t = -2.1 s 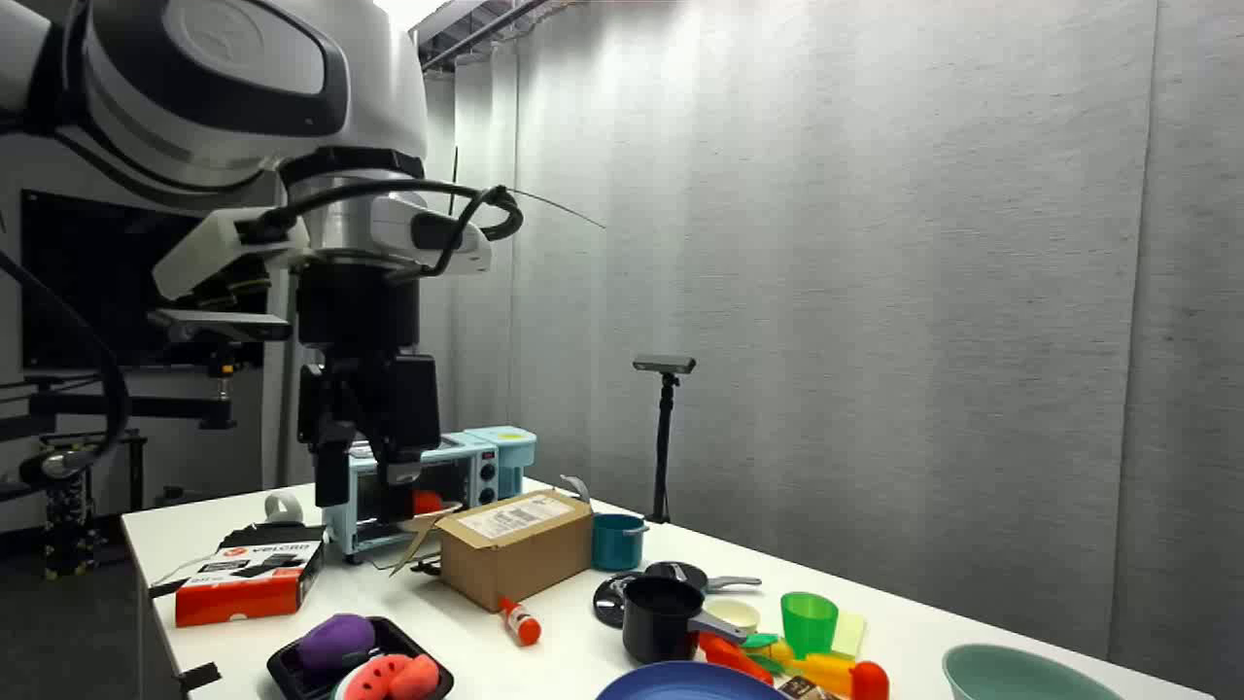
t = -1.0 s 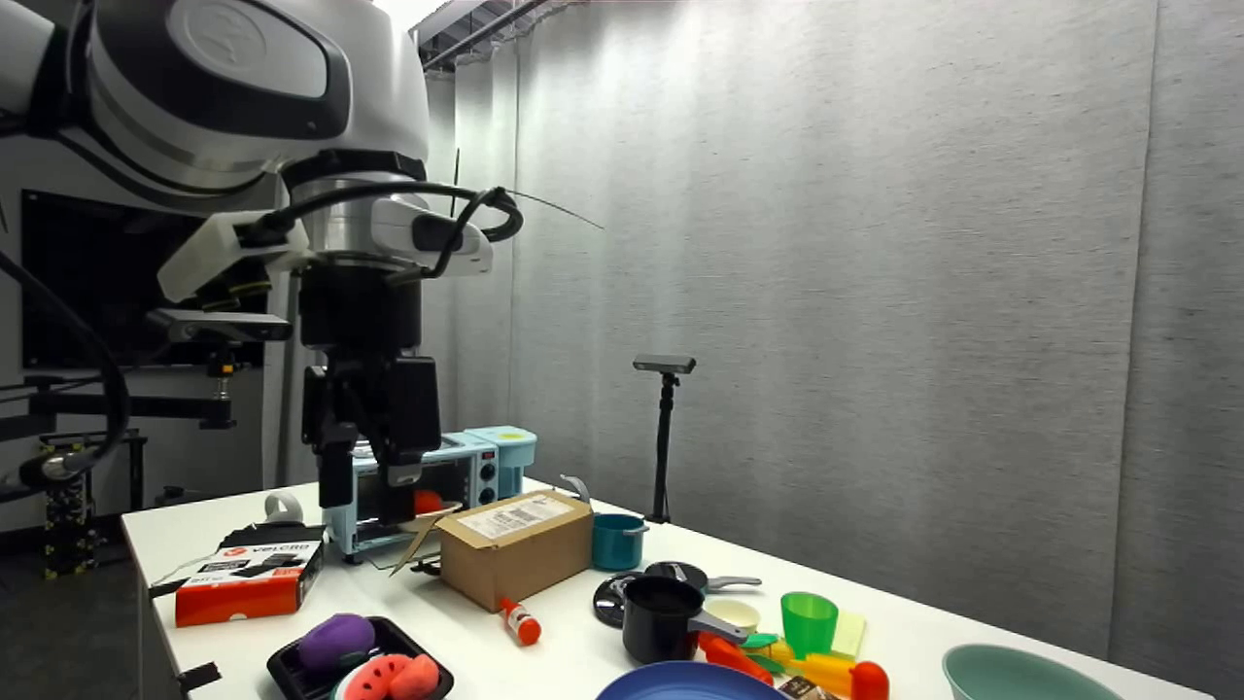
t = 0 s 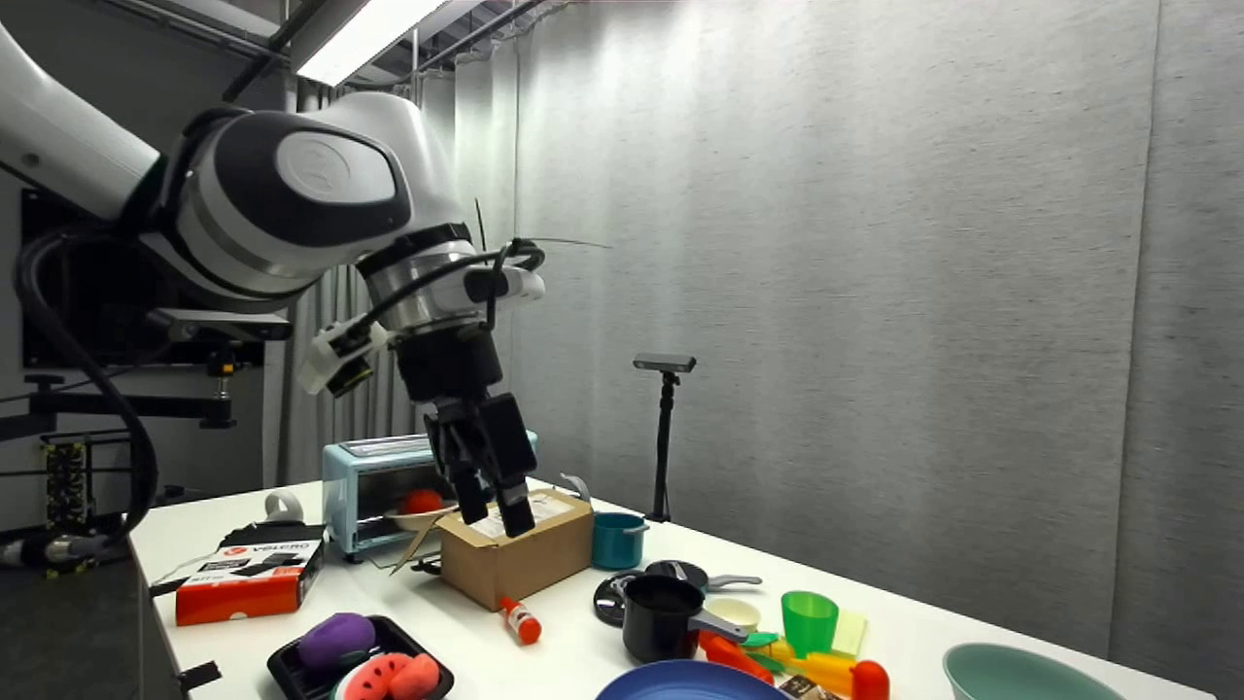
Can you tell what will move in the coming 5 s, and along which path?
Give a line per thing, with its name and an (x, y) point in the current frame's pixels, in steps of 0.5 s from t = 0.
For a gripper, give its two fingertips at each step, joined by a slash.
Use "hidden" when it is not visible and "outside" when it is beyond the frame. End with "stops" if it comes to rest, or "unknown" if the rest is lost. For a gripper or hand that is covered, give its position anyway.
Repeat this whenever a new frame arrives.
gripper: (522, 529)/(480, 520) (531, 543)/(492, 530) outside/(588, 650) outside/(596, 649) outside/(696, 666) outside outside outside outside outside outside

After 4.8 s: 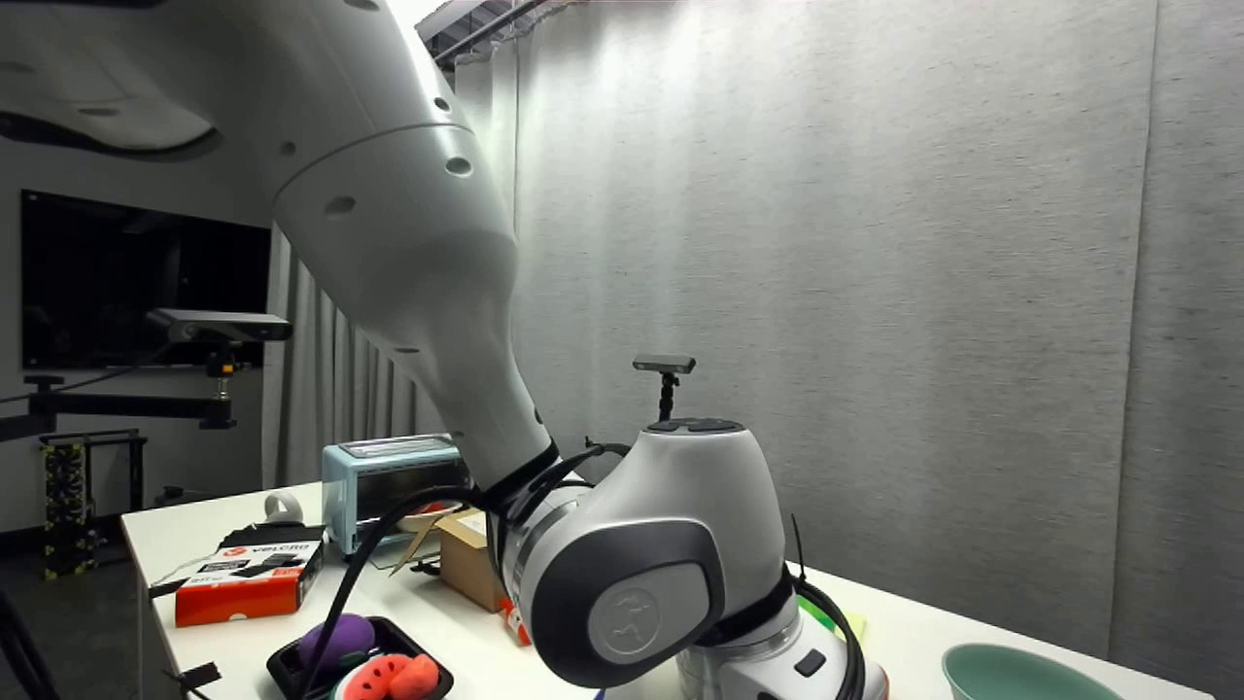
gripper: outside outside (681, 685)/(676, 673) outside/(668, 691) outside outside/(809, 681) outside outside outside outside outside

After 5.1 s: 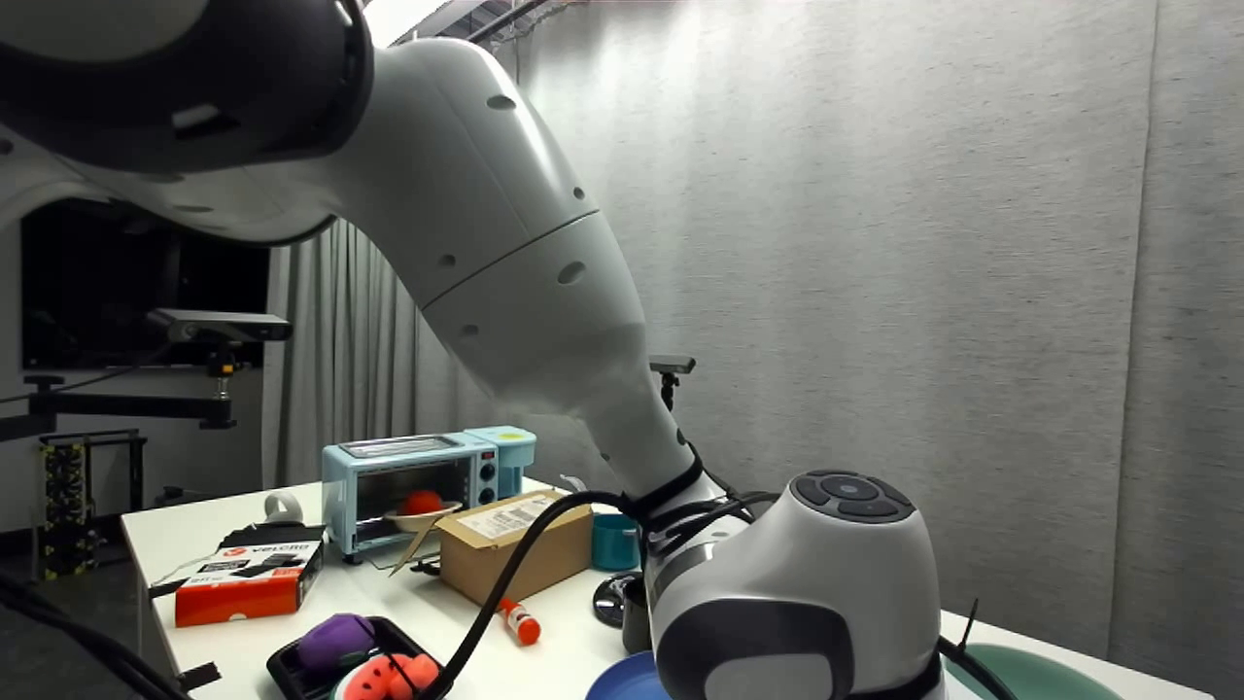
plush pineapple: hidden hidden hidden (653, 679) hidden hidden hidden (615, 687) (624, 689) (631, 686) (655, 686)
gripper: outside outside (666, 674)/(658, 660) (671, 672)/(662, 659) outside outside outside/(686, 695) outside/(599, 652) outside/(562, 661) outside (675, 689)/(675, 688)

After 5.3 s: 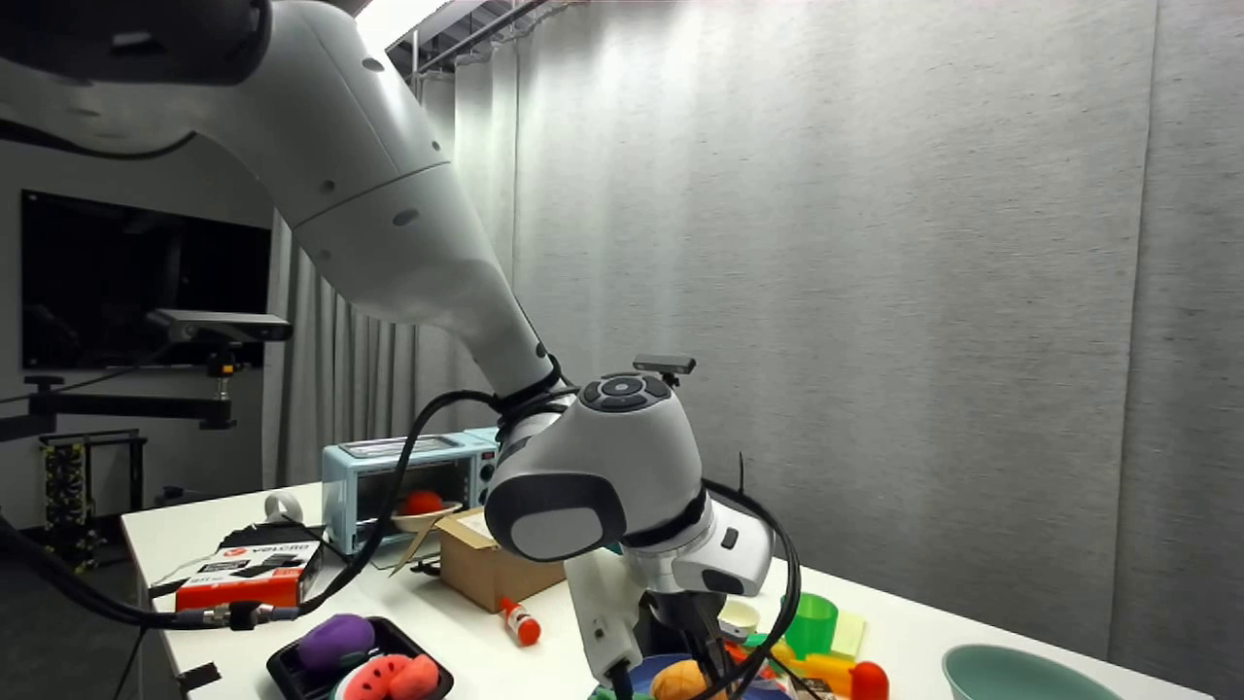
gripper: (713, 684)/(713, 683) outside (583, 698)/(582, 697) outside/(575, 698) outside/(575, 698) (588, 688)/(557, 627) (524, 682)/(487, 614) outside/(468, 635) outside/(463, 638) (449, 696)/(409, 633) (432, 691)/(396, 626)

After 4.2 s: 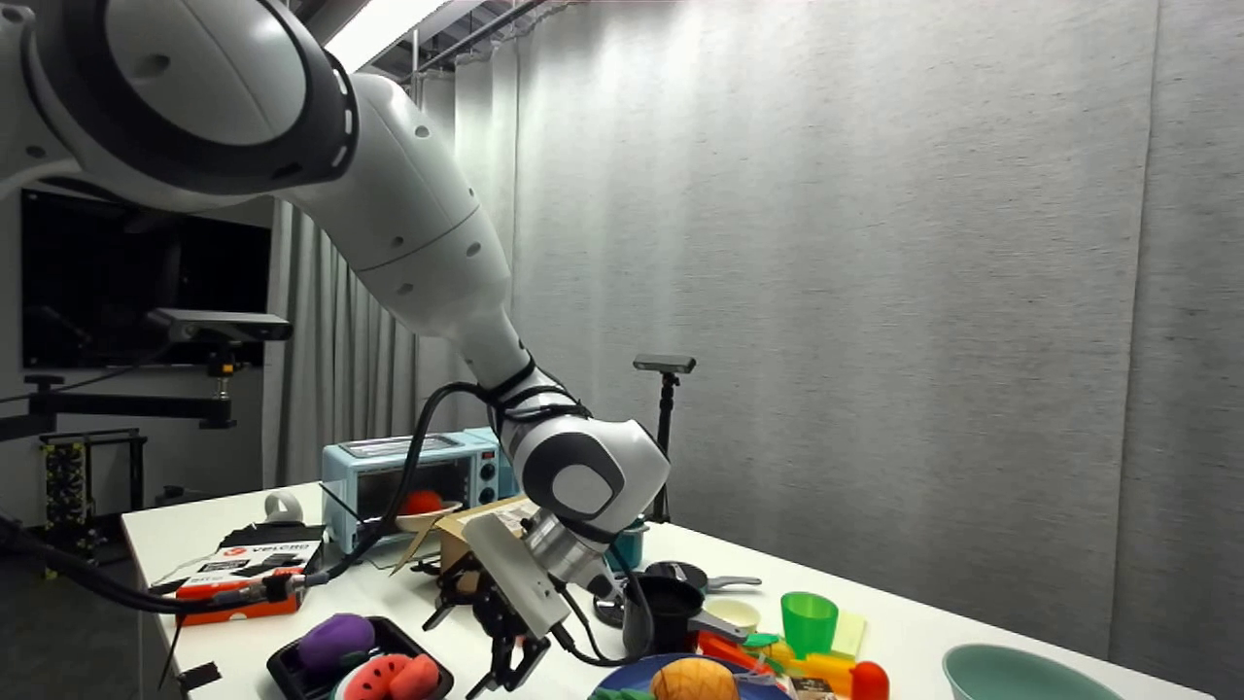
gripper: (471, 698)/(430, 634) (443, 696)/(405, 632) (427, 688)/(392, 622) (419, 689)/(384, 623) (421, 692)/(382, 634) (416, 681)/(397, 658) (410, 674)/(410, 674) (421, 649)/(421, 649) (427, 686)/(404, 671) outside/(374, 669) outside/(379, 697)

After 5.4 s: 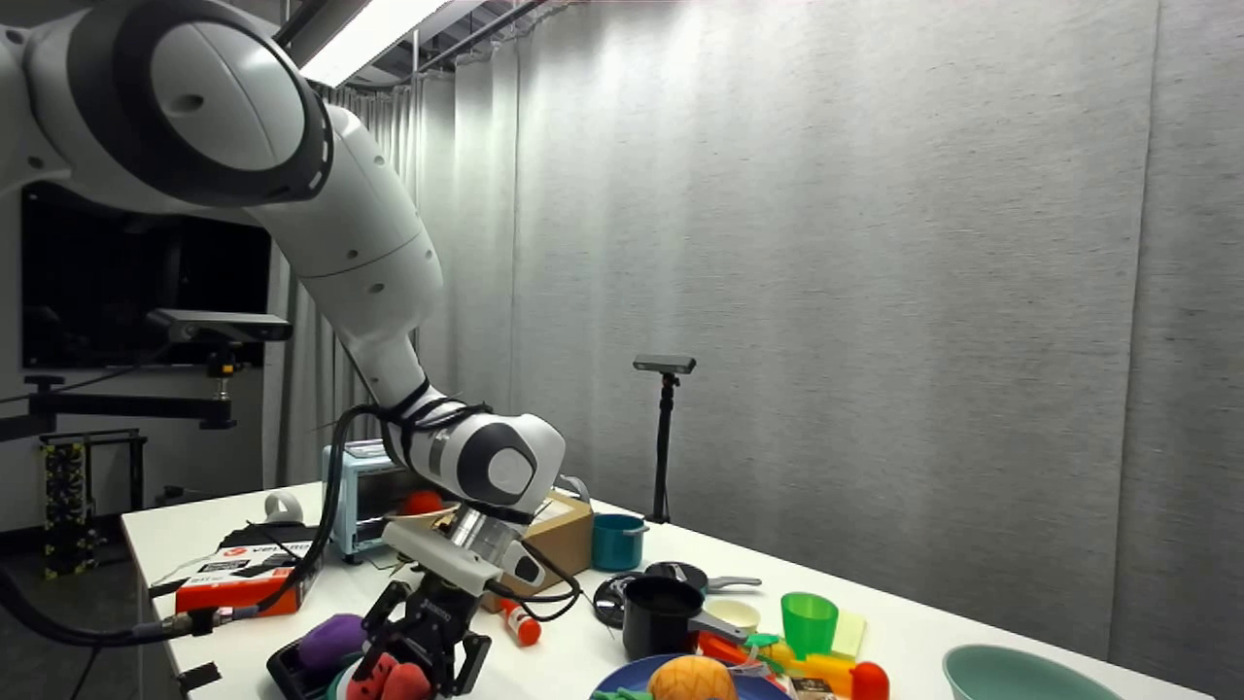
plush watermelon slice: (362, 681) (365, 679) (364, 679) (362, 680) (368, 674) (411, 620) (511, 584) (604, 605) (652, 642) (696, 676) (684, 663)
plush strawberry: (406, 684) (405, 684) (404, 684) (395, 683) (403, 667) (443, 607) (543, 566) (641, 589) (695, 638) (744, 685) (739, 679)
gripper: outside/(364, 683) outside/(358, 663) outside/(360, 672) outside/(370, 695) (386, 695)/(380, 692) (427, 614)/(422, 612) (529, 567)/(524, 565) (652, 595)/(647, 591) (712, 669)/(708, 664) outside outside/(685, 694)

